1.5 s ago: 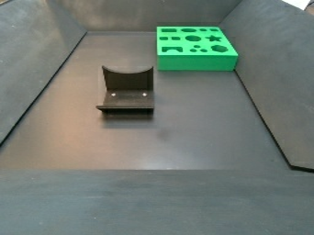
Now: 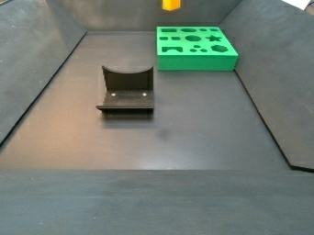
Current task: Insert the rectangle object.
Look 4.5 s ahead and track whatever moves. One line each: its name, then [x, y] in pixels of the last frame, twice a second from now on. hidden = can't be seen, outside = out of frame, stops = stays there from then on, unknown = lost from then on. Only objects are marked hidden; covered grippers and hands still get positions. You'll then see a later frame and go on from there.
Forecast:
yellow rectangular block: [171, 1] [171, 3] [171, 6] [171, 8] [172, 9] [172, 11] [169, 12] [168, 12] [163, 12] [167, 14]

